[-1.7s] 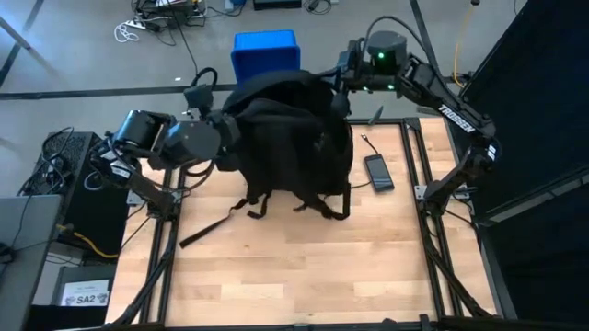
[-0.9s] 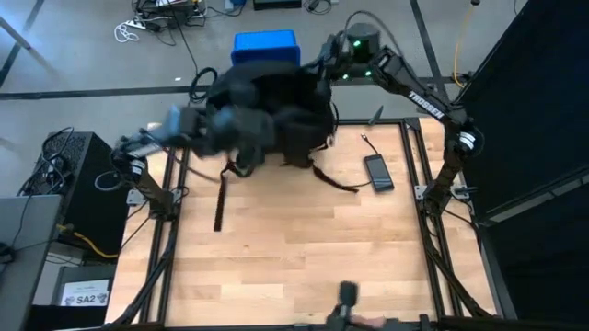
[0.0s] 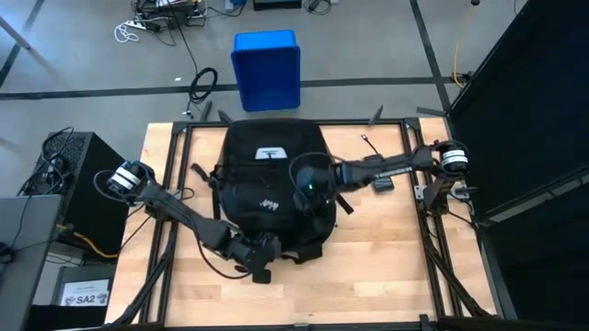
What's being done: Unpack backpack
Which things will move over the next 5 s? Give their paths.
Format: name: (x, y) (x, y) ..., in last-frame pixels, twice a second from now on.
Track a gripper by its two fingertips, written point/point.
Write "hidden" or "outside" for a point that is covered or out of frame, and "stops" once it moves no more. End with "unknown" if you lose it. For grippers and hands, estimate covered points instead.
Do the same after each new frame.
black backpack: (277, 188) (275, 196) (275, 200) (275, 200) (276, 200) (276, 200) (277, 200) (279, 201) stops
robot's left gripper: (284, 250)/(284, 250) (285, 269)/(284, 276) (285, 265)/(280, 280) (273, 238)/(271, 254) (236, 210)/(241, 224) (235, 210)/(240, 223) (236, 188)/(242, 201) (245, 169)/(252, 180) (263, 174)/(263, 174) (266, 172)/(266, 172) (268, 176)/(268, 176)
robot's right gripper: (299, 216)/(299, 216) (292, 219)/(292, 219) (290, 223)/(290, 223) (288, 217)/(288, 217) (288, 210)/(288, 210) (288, 208)/(288, 208) (286, 205)/(286, 205) (287, 190)/(287, 190) (311, 182)/(314, 179) (344, 181)/(354, 171) (375, 169)/(389, 161)

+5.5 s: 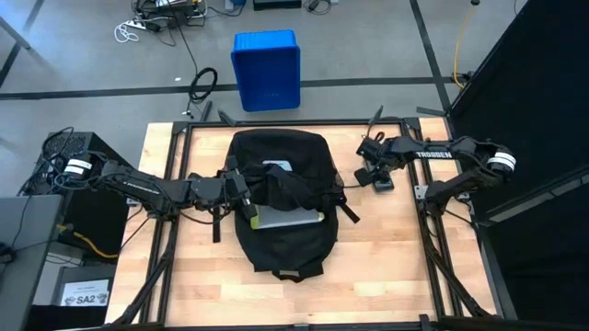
black smartphone: (378, 173) (386, 174) (388, 173) (388, 173) (388, 173) (383, 175) (375, 177) (370, 177) (369, 179) (367, 182) (358, 183)
robot's right gripper: (365, 178)/(383, 169) (373, 177)/(391, 168) (378, 174)/(394, 167) (376, 169)/(391, 159) (377, 172)/(393, 164) (370, 176)/(386, 167) (362, 177)/(376, 169) (362, 175)/(377, 167) (356, 183)/(368, 171) (357, 187)/(369, 173) (357, 189)/(367, 177)

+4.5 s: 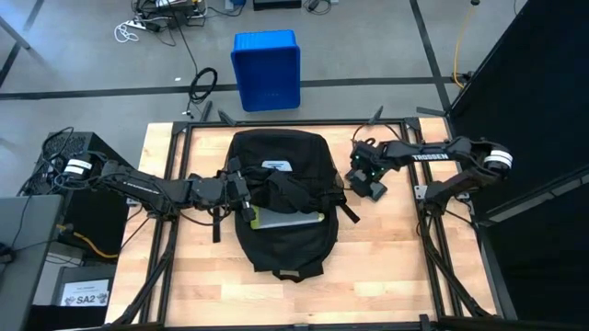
black smartphone: (367, 182) (358, 183) (348, 184) (332, 191) (306, 207) (281, 223) (272, 227) (273, 222) (291, 199) stops
robot's right gripper: (357, 187)/(369, 173) (357, 189)/(367, 177) (357, 181)/(368, 169) (322, 203)/(319, 187) (287, 231)/(282, 211) (277, 238)/(271, 216) (280, 260)/(268, 237) (272, 252)/(265, 232) (292, 207)/(295, 185) (306, 209)/(307, 188) (346, 168)/(354, 156)

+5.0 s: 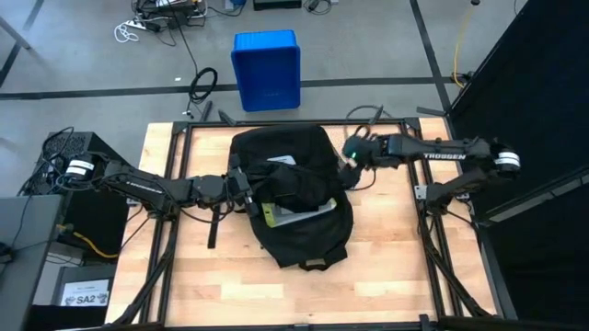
robot's right gripper: (346, 168)/(354, 156) (348, 143)/(357, 137) (347, 142)/(352, 138) (354, 142)/(354, 142) (363, 131)/(363, 131) (369, 127)/(369, 127) (370, 148)/(374, 146) (365, 150)/(374, 146) (368, 149)/(370, 148) (373, 143)/(373, 143) (388, 121)/(388, 121)

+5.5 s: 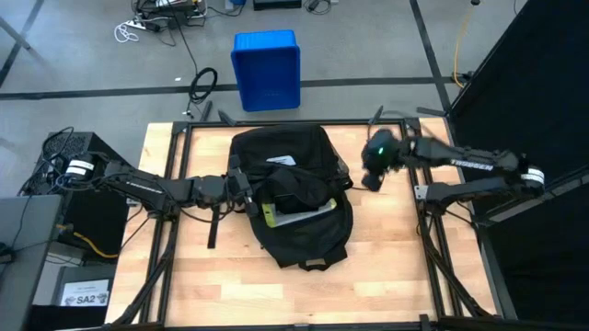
black USB cable: (366, 172) (367, 170) (366, 168) (364, 167) (366, 180) stops
robot's right gripper: (363, 165)/(363, 165) (358, 193)/(361, 184) (367, 176)/(367, 176) (365, 165)/(365, 165) (350, 139)/(350, 139) (352, 167)/(353, 166) (359, 208)/(364, 194) (357, 198)/(361, 191) (344, 175)/(344, 175) (360, 165)/(362, 163) (357, 163)/(359, 153)

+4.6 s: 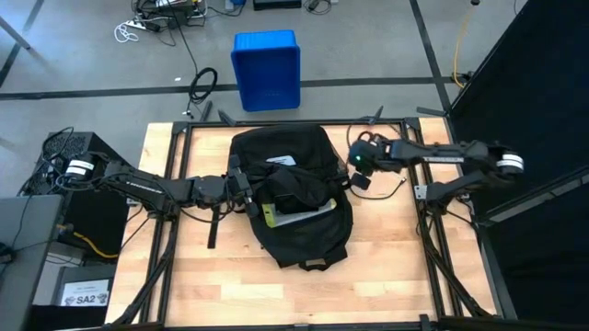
black USB cable: (369, 183) (369, 183) (369, 182) (367, 180) (359, 171) (363, 173) (375, 180) (346, 212) (320, 203) (307, 189) (300, 185)
robot's left gripper: (270, 178)/(270, 178) (270, 178)/(270, 178) (270, 179)/(270, 179) (270, 179)/(270, 179) (270, 179)/(270, 179) (270, 179)/(270, 179) (270, 178)/(270, 178) (270, 178)/(270, 178) (271, 177)/(271, 177) (280, 163)/(280, 163) (281, 157)/(281, 157)
robot's right gripper: (359, 164)/(361, 159) (357, 163)/(359, 153) (357, 152)/(358, 143) (354, 155)/(354, 146) (346, 144)/(346, 144) (357, 114)/(357, 114) (360, 121)/(360, 121) (313, 196)/(313, 196) (288, 183)/(288, 183) (279, 195)/(279, 195) (279, 169)/(279, 169)

